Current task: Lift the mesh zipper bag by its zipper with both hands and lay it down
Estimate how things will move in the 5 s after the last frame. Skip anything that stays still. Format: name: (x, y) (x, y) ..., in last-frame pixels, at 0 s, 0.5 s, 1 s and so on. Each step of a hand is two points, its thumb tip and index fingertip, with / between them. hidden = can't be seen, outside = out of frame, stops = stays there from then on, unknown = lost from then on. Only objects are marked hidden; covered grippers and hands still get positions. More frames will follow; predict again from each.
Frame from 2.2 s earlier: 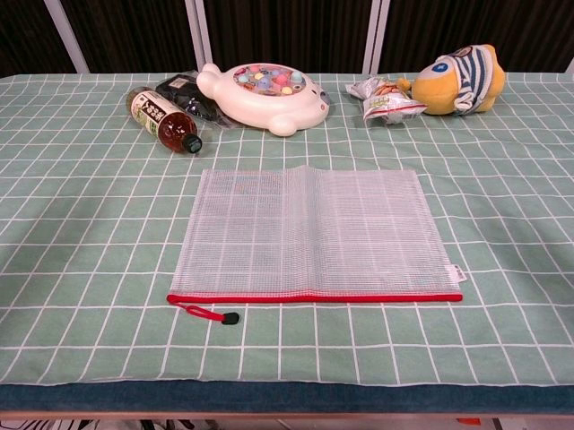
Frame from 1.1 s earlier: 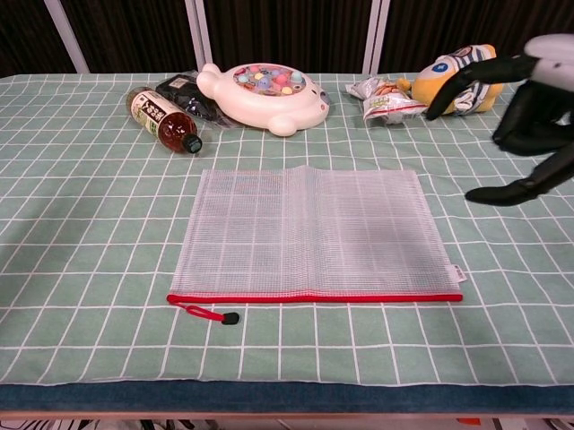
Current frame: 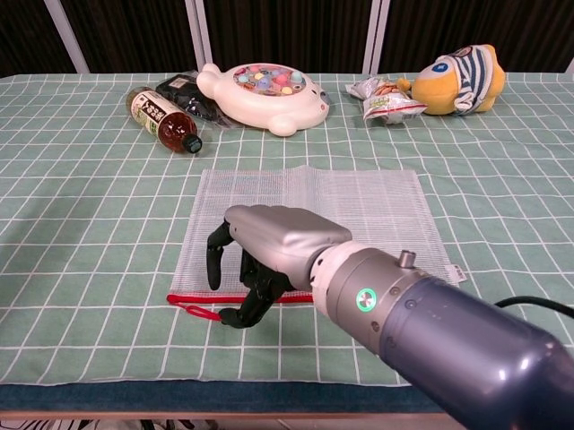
mesh bag with red zipper: (312, 235) (312, 235) (312, 235) (312, 235) (312, 235) (312, 235) (312, 235) (314, 234) (320, 231) (339, 212) (341, 207)
right robot hand: (221, 314)/(214, 288) (209, 328)/(207, 308) (201, 329)/(202, 310) (205, 321)/(205, 304) (208, 324)/(209, 311) (211, 324)/(211, 313) (213, 321)/(212, 314) (214, 295)/(211, 288) (227, 207)/(223, 199) (233, 116)/(230, 110) (224, 97)/(220, 91)

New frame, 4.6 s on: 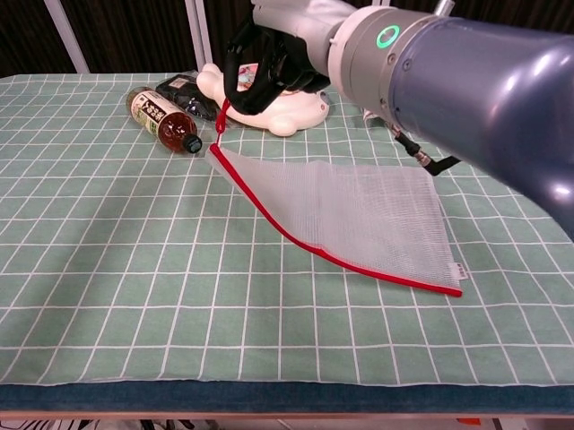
mesh bag with red zipper: (343, 208) (341, 207) (341, 207) (341, 207) (341, 207) (341, 207) (341, 207) (341, 206) (339, 206) (338, 196) (330, 181)
left robot hand: outside (42, 67)/(45, 13) (103, 102)/(127, 63) (145, 140)/(173, 106) (172, 159)/(196, 129) (194, 163)/(212, 140) (206, 161)/(218, 146) (205, 157)/(212, 147) (202, 153)/(207, 144) (204, 126)/(209, 118) (207, 93)/(212, 84)
right robot hand: (233, 100)/(230, 94) (222, 97)/(218, 90) (216, 96)/(212, 90) (215, 96)/(210, 90) (213, 97)/(209, 90) (211, 97)/(207, 90) (211, 98)/(207, 91) (210, 99)/(206, 91) (207, 101)/(202, 94) (213, 93)/(207, 86) (239, 85)/(233, 77)

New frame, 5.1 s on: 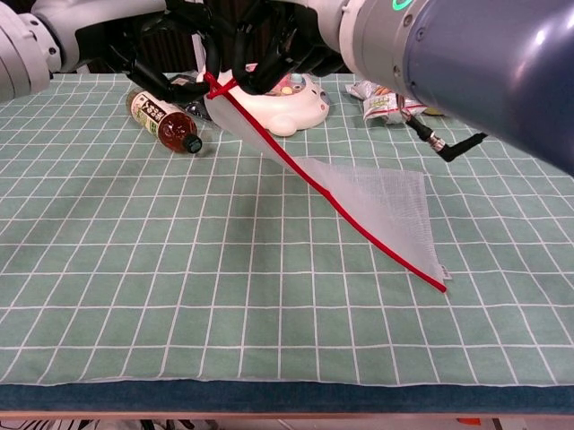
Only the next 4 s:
mesh bag with red zipper: (328, 178) (304, 158) (284, 128) (279, 102) (286, 85) (289, 78) (292, 85) (290, 208) (290, 208)
left robot hand: (207, 87)/(213, 77) (203, 49)/(205, 38) (198, 15)/(202, 11) (182, 1)/(189, 0) outside outside (156, 0)/(165, 0) (147, 54)/(156, 0) (16, 114)/(55, 17)
right robot hand: (245, 83)/(239, 76) (289, 93)/(283, 85) (330, 100)/(324, 92) (392, 89)/(387, 79) (458, 70)/(454, 60) (505, 63)/(501, 53) (518, 66)/(516, 56) (524, 96)/(534, 31) outside

